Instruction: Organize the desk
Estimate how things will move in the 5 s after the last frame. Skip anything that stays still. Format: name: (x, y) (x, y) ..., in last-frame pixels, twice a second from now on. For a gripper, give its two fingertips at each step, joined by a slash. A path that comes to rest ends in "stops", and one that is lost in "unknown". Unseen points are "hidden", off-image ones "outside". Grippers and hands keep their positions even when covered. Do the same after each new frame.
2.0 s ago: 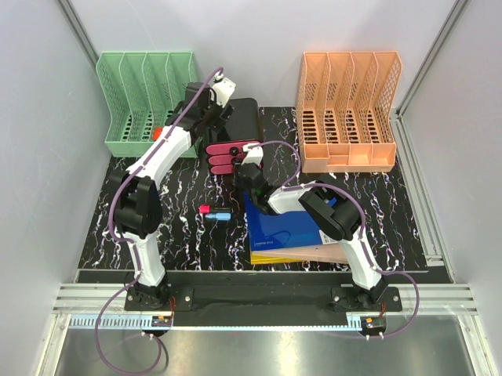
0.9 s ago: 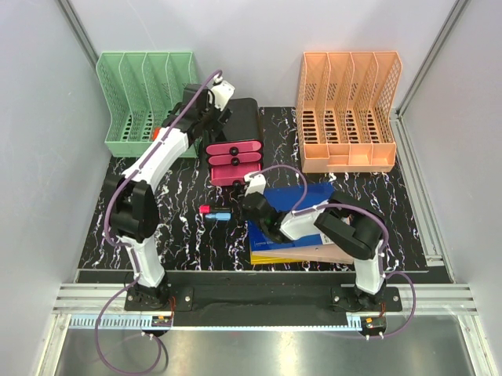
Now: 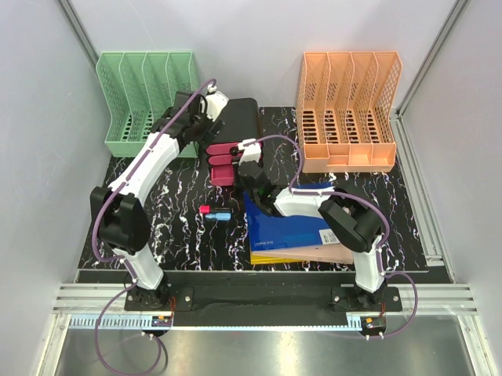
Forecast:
pink drawer: (237, 172) (238, 172) (240, 176) (241, 181) stops
black highlighter with pink cap: (215, 209) (215, 209) (215, 209) (215, 209) hidden hidden hidden hidden (219, 222) stops
light blue highlighter: (218, 216) (218, 216) (218, 216) (218, 216) (218, 216) (218, 216) (218, 217) (222, 222) (224, 225) stops
robot's left gripper: (191, 123)/(209, 138) (186, 134)/(203, 148) (190, 139)/(206, 154) (188, 148)/(205, 164) (198, 210)/(207, 228) (207, 204)/(214, 223) (211, 202)/(217, 221) (213, 221)/(216, 238) (216, 213)/(225, 232) (216, 216)/(230, 235) (217, 212)/(231, 230)
robot's right gripper: (235, 168)/(241, 166) (239, 171)/(245, 170) (241, 173)/(246, 172) (249, 182)/(256, 182) (254, 163)/(270, 162) (286, 170)/(302, 169) (291, 173)/(308, 173) (294, 173)/(310, 173) (297, 177)/(313, 177) stops

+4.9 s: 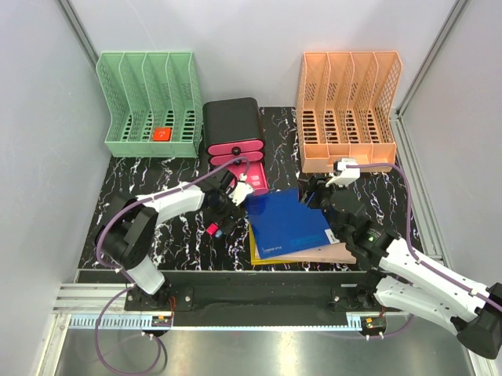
pink drawer: (241, 181) (241, 181) (241, 181) (241, 181) (241, 181) (241, 181) (241, 181) (240, 180) (237, 178) (234, 174) (233, 166)
black highlighter with pink cap: (220, 222) (217, 223) (215, 222) (222, 197) (232, 174) (238, 178) (239, 181) (238, 180) (235, 178) (232, 174) hidden
light blue highlighter: (225, 226) (223, 226) (222, 223) (228, 199) (237, 177) (245, 182) (247, 185) (247, 185) hidden hidden hidden
robot's left gripper: (217, 213)/(231, 231) (221, 215)/(228, 225) (221, 221)/(225, 227) (232, 183)/(235, 189) (239, 176)/(242, 182) (242, 161)/(247, 183) (210, 93)/(232, 115) (209, 107)/(230, 122) (207, 111)/(228, 127) (206, 112)/(227, 129) (205, 114)/(226, 131)
robot's right gripper: (299, 180)/(315, 180) (300, 180)/(315, 180) (300, 180)/(315, 180) (300, 180)/(314, 180) (300, 182)/(314, 183) (300, 184)/(314, 184) (289, 191)/(303, 190) (259, 200)/(271, 198) (239, 202)/(250, 198) (227, 193)/(238, 188) (226, 180)/(237, 176)

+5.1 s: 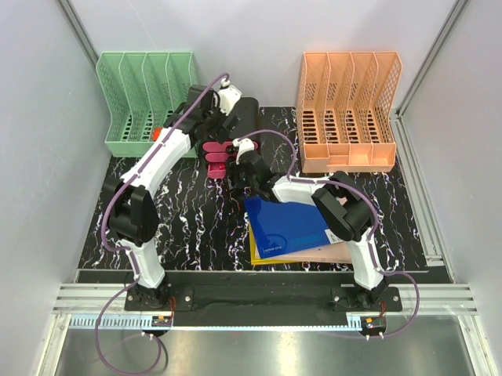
robot's left gripper: (205, 115)/(226, 132) (206, 115)/(226, 133) (205, 116)/(225, 134) (205, 116)/(226, 134) (205, 117)/(225, 135) (200, 129)/(219, 147) (198, 133)/(218, 151) (186, 101)/(212, 119) (213, 168)/(231, 185) (222, 177)/(239, 192) (223, 177)/(240, 192)
robot's right gripper: (226, 178)/(239, 173) (224, 165)/(242, 161) (228, 170)/(248, 165) (219, 179)/(241, 172) (222, 176)/(245, 171) (223, 169)/(245, 164) (223, 170)/(246, 165) (255, 128)/(282, 127) (300, 131)/(321, 133) (298, 134)/(313, 135) (304, 141)/(304, 141)

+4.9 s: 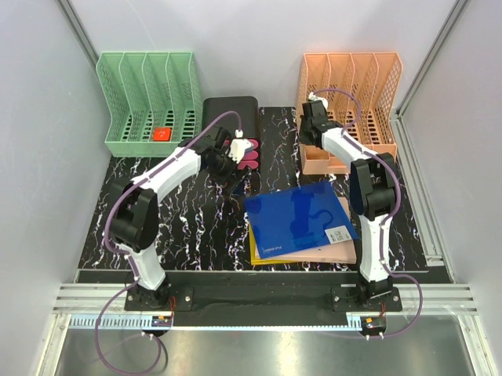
blue folder: (298, 219) (297, 221) (297, 222) (297, 222) (297, 222) (297, 222) (297, 222) (283, 223) (256, 222) (243, 221) (243, 221)
pale pink folder: (302, 229) (302, 229) (302, 229) (302, 229) (302, 229) (302, 229) (301, 229) (287, 229) (261, 229) (249, 229) (249, 229)
yellow folder: (296, 230) (296, 230) (296, 230) (296, 230) (296, 230) (296, 230) (296, 230) (286, 230) (260, 229) (247, 228) (247, 228)
orange file organizer: (348, 115) (330, 125) (320, 128) stops
robot's left gripper: (223, 178)/(240, 193) (220, 172)/(237, 189) (216, 179)/(232, 198) (213, 201)/(225, 223) (219, 203)/(230, 226) (218, 200)/(229, 224) (212, 196)/(224, 219) (208, 191)/(221, 215) (205, 189)/(218, 212) (181, 185)/(196, 206) (166, 191)/(183, 209)
robot's right gripper: (304, 141)/(304, 141) (283, 151)/(283, 151) (269, 157)/(291, 159) (319, 187)/(344, 199) (344, 225)/(366, 245) (348, 217)/(367, 238) (340, 215)/(356, 236) (323, 213)/(339, 233) (283, 222)/(302, 240) (284, 222)/(304, 239) (284, 227)/(303, 242)

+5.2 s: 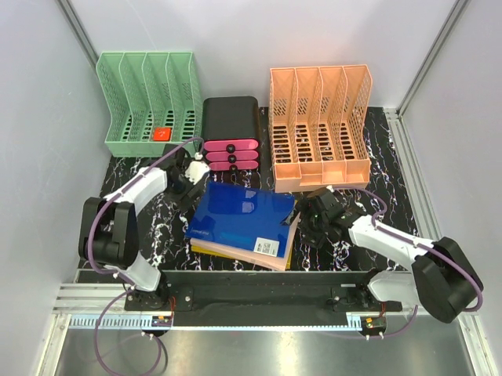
blue folder: (243, 221) (245, 221) (246, 221) (253, 222) (257, 223) (258, 223) (257, 220) (258, 213) (272, 181) (320, 123) (343, 109)
robot's left gripper: (169, 191)/(186, 209) (179, 194)/(195, 212) (176, 196)/(192, 213) (185, 197)/(201, 215) (195, 199)/(210, 218) (208, 201)/(221, 222) (210, 201)/(223, 222) (211, 200)/(223, 221) (176, 147)/(198, 165) (151, 163)/(176, 177) (154, 173)/(178, 187)
robot's right gripper: (282, 224)/(301, 239) (277, 221)/(295, 236) (277, 224)/(295, 239) (278, 223)/(295, 238) (278, 225)/(295, 241) (285, 224)/(297, 242) (282, 221)/(289, 237) (281, 224)/(281, 224) (292, 188)/(292, 188) (335, 131)/(335, 131) (352, 121)/(352, 121)

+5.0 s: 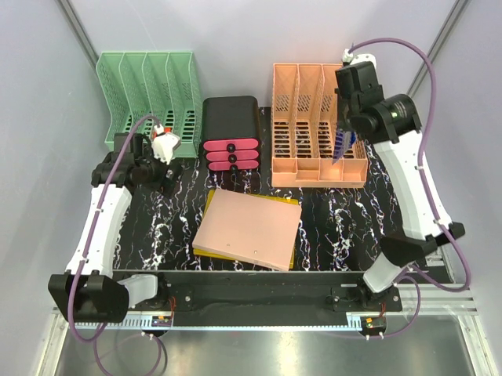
blue folder: (345, 108) (336, 108) (335, 108) (340, 109) stops
pale pink folder: (249, 229) (249, 229) (249, 229) (249, 229) (249, 229) (249, 229) (249, 229) (250, 229) (251, 228) (255, 229) (261, 230)
robot's left gripper: (154, 174)/(178, 188) (155, 180)/(179, 194) (156, 181)/(179, 194) (156, 181)/(179, 195) (157, 182)/(180, 196) (162, 206)/(181, 221) (173, 205)/(190, 224) (179, 205)/(195, 224) (183, 206)/(198, 225) (188, 206)/(203, 226) (204, 205)/(216, 227)
robot's right gripper: (351, 119)/(351, 119) (341, 107)/(341, 107) (335, 113)/(335, 113) (331, 114)/(359, 117) (351, 124)/(381, 134) (299, 216)/(317, 230) (280, 228)/(297, 242) (279, 230)/(296, 245) (276, 228)/(291, 243) (276, 228)/(290, 243) (279, 232)/(293, 248)

